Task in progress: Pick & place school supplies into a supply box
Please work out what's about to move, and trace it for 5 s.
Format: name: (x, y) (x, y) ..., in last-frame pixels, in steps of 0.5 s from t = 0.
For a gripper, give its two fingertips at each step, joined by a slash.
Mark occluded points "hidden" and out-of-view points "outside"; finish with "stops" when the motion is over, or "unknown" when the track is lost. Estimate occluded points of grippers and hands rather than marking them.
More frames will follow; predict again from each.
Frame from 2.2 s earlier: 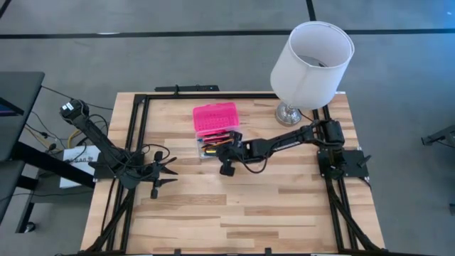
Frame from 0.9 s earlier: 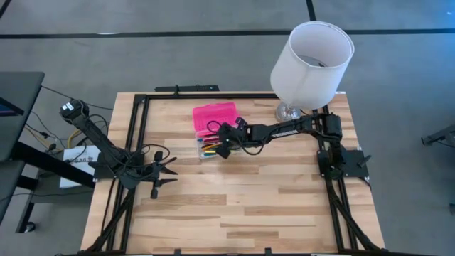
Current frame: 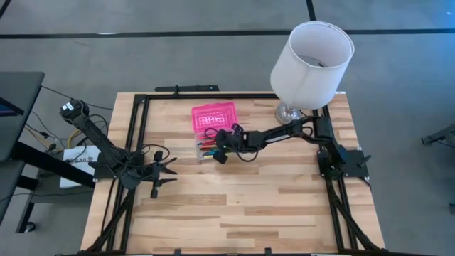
supply box with pink lid: (216, 131) (216, 131) (216, 134) (216, 148) (216, 161) (217, 172) stops
orange pencil: (218, 145) (218, 145) (218, 149) (219, 164) (220, 178) (223, 187) (226, 189) stops
robot's left gripper: (178, 174)/(177, 179) (178, 174)/(177, 179) (178, 174)/(177, 179) (178, 174)/(177, 179) (178, 174)/(177, 179) (178, 172)/(178, 177) (178, 165)/(179, 169) (178, 146)/(180, 150) (181, 142)/(183, 146) (184, 142)/(185, 145) (192, 140)/(193, 144)
robot's right gripper: (220, 141)/(220, 141) (217, 142)/(217, 142) (216, 150)/(216, 150) (216, 160)/(216, 160) (218, 179)/(218, 179) (221, 189)/(221, 189) (219, 188)/(219, 188) (229, 207)/(229, 207) (232, 206)/(232, 206) (233, 208)/(233, 208) (236, 211)/(236, 211)

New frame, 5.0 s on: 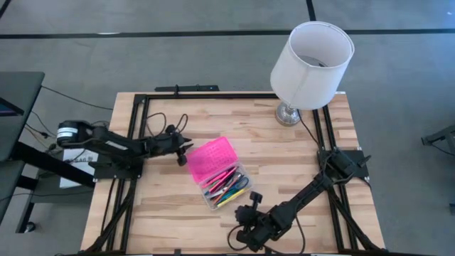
supply box with pink lid: (218, 173) (222, 176) (224, 176) (225, 176) (226, 178) (226, 178) (225, 178) stops
orange pencil: (227, 190) (231, 192) (233, 192) (234, 192) (235, 194) (235, 194) (235, 194) (233, 191) stops
robot's left gripper: (192, 140)/(193, 144) (203, 144)/(204, 148) (205, 148)/(205, 152) (205, 150)/(206, 154) (207, 152)/(207, 156) (207, 153)/(207, 157) (208, 154)/(207, 159) (209, 160)/(208, 164) (209, 165)/(207, 170) (209, 166)/(207, 170) (208, 171)/(207, 175)
robot's right gripper: (236, 211)/(236, 211) (238, 207)/(238, 207) (241, 201)/(241, 201) (242, 201)/(242, 201) (244, 201)/(244, 201) (244, 201)/(244, 201) (244, 201)/(244, 201) (244, 201)/(244, 201) (241, 197)/(241, 197) stops

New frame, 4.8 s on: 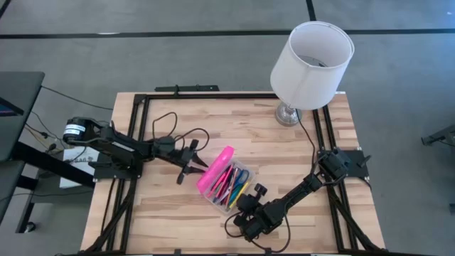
supply box with pink lid: (226, 181) (224, 183) (223, 184) (224, 185) (225, 185) (223, 183) (219, 179) (214, 177) stops
robot's left gripper: (208, 167)/(207, 172) (208, 172)/(206, 176) (207, 175)/(205, 179) (207, 175)/(205, 179) (207, 163)/(206, 168) (202, 171)/(201, 175) (200, 175)/(198, 179) (198, 179)/(196, 183) (198, 182)/(196, 185) (198, 183)/(196, 187) (200, 178)/(198, 182)
robot's right gripper: (240, 197)/(240, 197) (240, 197)/(240, 197) (235, 197)/(235, 197) (236, 195)/(236, 195) (243, 189)/(243, 189) (246, 179)/(246, 179) (239, 172)/(239, 172) (238, 167)/(238, 167) stops

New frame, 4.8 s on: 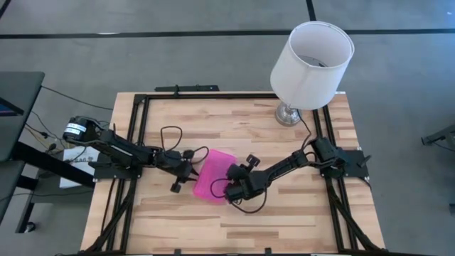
robot's right gripper: (237, 165)/(237, 165) (238, 161)/(238, 161) (239, 160)/(239, 160) (239, 160)/(239, 160) (239, 160)/(239, 160) (239, 160)/(239, 160) (240, 160)/(240, 160) (240, 160)/(240, 160) (242, 161)/(242, 161) (247, 160)/(247, 160) (229, 169)/(229, 169)

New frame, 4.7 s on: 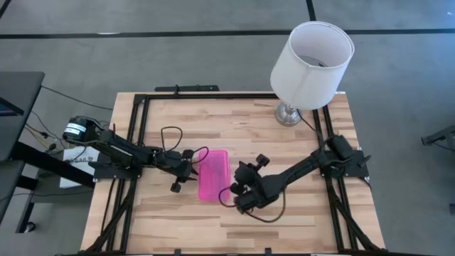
robot's right gripper: (241, 161)/(241, 161) (222, 175)/(222, 175) (217, 176)/(217, 176) (220, 176)/(220, 176) (219, 177)/(219, 177) stops

